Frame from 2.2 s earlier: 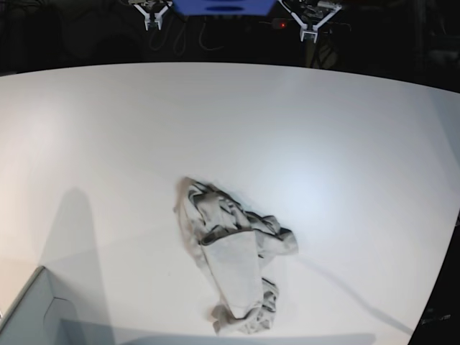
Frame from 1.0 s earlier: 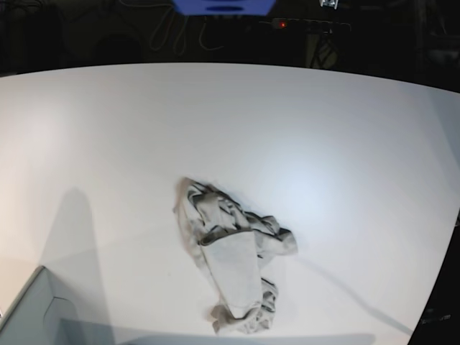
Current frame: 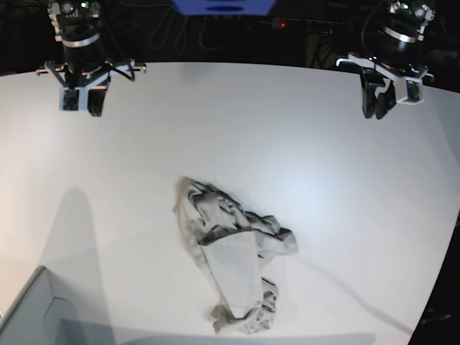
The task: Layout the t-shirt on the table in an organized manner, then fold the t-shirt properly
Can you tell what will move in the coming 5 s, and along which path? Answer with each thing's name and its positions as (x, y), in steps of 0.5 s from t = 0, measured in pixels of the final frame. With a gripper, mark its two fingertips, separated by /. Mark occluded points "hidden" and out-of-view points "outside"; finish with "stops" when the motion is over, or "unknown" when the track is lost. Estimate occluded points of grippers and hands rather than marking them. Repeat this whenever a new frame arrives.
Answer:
light grey t-shirt: (234, 255) (234, 255) (234, 255) (234, 255) (224, 255) (215, 254) (206, 254) stops
robot's left gripper: (375, 110)/(367, 109) (376, 127)/(355, 127) (379, 107)/(346, 106) (379, 109)/(345, 109) (380, 115)/(346, 115) (382, 133)/(349, 133) (358, 190)/(324, 190) (304, 219)/(274, 223) (304, 233)/(276, 239) (289, 245)/(288, 245) (379, 265)/(379, 265)
robot's right gripper: (100, 108)/(99, 108) (186, 207)/(158, 212) (233, 235)/(210, 244) (202, 244)/(181, 250) (217, 240)/(212, 242) (170, 274)/(169, 274) (42, 231)/(41, 231) (57, 184)/(55, 183) (59, 157)/(58, 157) (61, 146)/(59, 146) (84, 163)/(83, 163)

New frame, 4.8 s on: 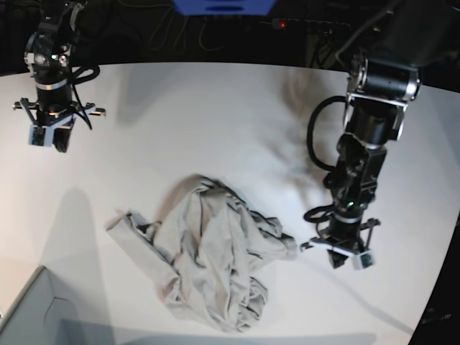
light grey t-shirt: (206, 254) (206, 254) (206, 254) (201, 218) (190, 197) (192, 197) (203, 197) (227, 199) (236, 206) (215, 201) (203, 199)
robot's left gripper: (334, 264)/(334, 264) (395, 216)/(386, 222) (390, 197)/(378, 205) (389, 204)/(377, 212) (302, 196)/(278, 204) (277, 201)/(276, 201) (326, 230)/(325, 231) (359, 242)/(358, 242) (367, 266)/(366, 267) (387, 288)/(386, 289) (402, 290)/(382, 309)
robot's right gripper: (65, 150)/(64, 150) (153, 189)/(133, 191) (203, 191)/(179, 198) (180, 158)/(177, 159) (175, 119)/(172, 120) (171, 119)/(168, 120) (177, 118)/(161, 125) (153, 150)/(130, 156) (143, 158)/(141, 158) (83, 122)/(80, 122) (86, 123)/(83, 124)

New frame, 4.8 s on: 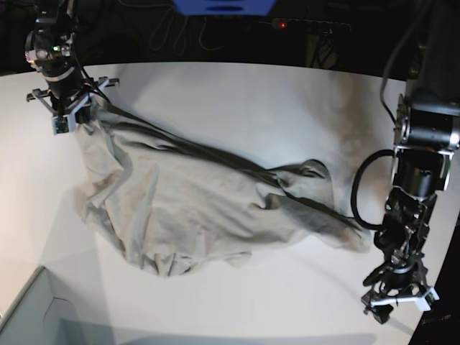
light grey t-shirt: (202, 198) (203, 201) (203, 201) (206, 201) (227, 195) (233, 205) (234, 206) (234, 206) (234, 206) (234, 205) (239, 194)
robot's left gripper: (403, 295)/(384, 314) (368, 235)/(351, 246) (337, 167)/(321, 178) (338, 184)/(337, 185) (403, 191)/(403, 192) (418, 219)/(417, 220) (366, 243)/(353, 257) (383, 186)/(372, 200) (364, 195)/(351, 208) (358, 201)/(357, 202) (382, 166)/(381, 167)
robot's right gripper: (87, 121)/(83, 121) (86, 136)/(83, 136) (87, 138)/(84, 138) (87, 136)/(84, 137) (89, 140)/(86, 140) (117, 146)/(114, 146) (118, 162)/(114, 163) stops

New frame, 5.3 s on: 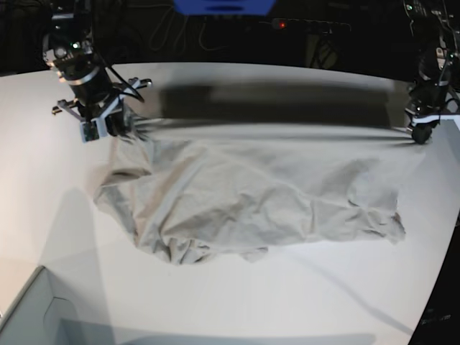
light grey t-shirt: (244, 183) (262, 212) (212, 270) (179, 308) (209, 266) (240, 224) (231, 194) (234, 190) (234, 190) (233, 190) (230, 188)
robot's left gripper: (421, 139)/(421, 140) (431, 237)/(430, 238) outside outside outside (384, 183)/(383, 183) (388, 146)/(387, 147) (389, 125)/(379, 135) (390, 114)/(379, 127) (389, 118)/(378, 131) (390, 122)/(380, 136)
robot's right gripper: (119, 135)/(116, 135) (120, 205)/(117, 207) outside outside (101, 327)/(98, 328) (129, 145)/(126, 146) (132, 85)/(129, 85) (125, 86)/(103, 87) (163, 112)/(141, 115) (145, 118)/(144, 118) (85, 120)/(84, 120)

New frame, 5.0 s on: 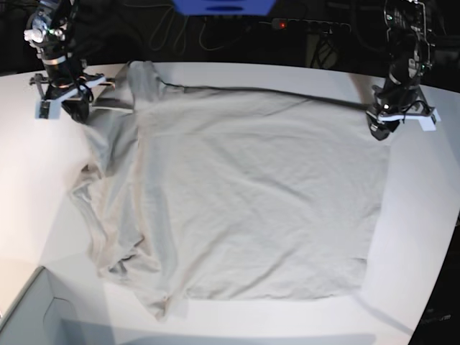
robot's left gripper: (390, 122)/(380, 136) (390, 121)/(379, 134) (394, 109)/(376, 130) (393, 116)/(375, 138) (390, 161)/(370, 182) (402, 139)/(382, 159) (413, 103)/(395, 124) (409, 103)/(395, 122) (382, 126)/(378, 132) (381, 118)/(381, 118) (381, 119)/(381, 119)
robot's right gripper: (85, 120)/(84, 120) (80, 83)/(79, 83) (81, 82)/(71, 79) (77, 75)/(65, 71) (76, 76)/(64, 72) (76, 78)/(64, 74) (83, 80)/(71, 76) (84, 85)/(71, 81) (83, 85)/(71, 82) (87, 92)/(74, 90) (99, 80)/(82, 76)

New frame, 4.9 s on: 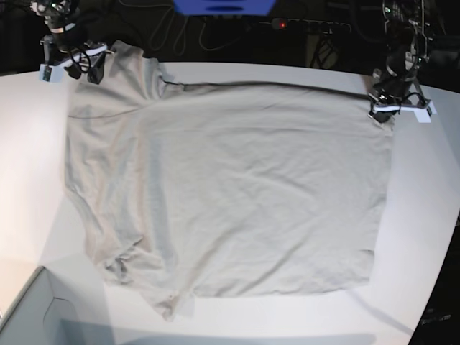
light grey t-shirt: (226, 180) (226, 180) (226, 180) (227, 187) (228, 193) (229, 208) (229, 217) stops
robot's left gripper: (381, 119)/(381, 119) (381, 118)/(381, 119) (381, 118)/(381, 118) (390, 113)/(390, 114) (400, 130)/(400, 130) (407, 186)/(407, 187) (400, 207)/(400, 207) (398, 216)/(398, 217) (395, 218)/(394, 220) (409, 203)/(397, 223) (406, 178)/(398, 200)
robot's right gripper: (98, 80)/(80, 76) (90, 80)/(73, 75) (96, 81)/(90, 79) (90, 76)/(89, 76) (84, 111)/(83, 111) (90, 181)/(89, 181) (97, 216)/(96, 216) (107, 229)/(106, 229) (110, 224)/(109, 224) (98, 225)/(85, 225) (101, 165)/(88, 165)

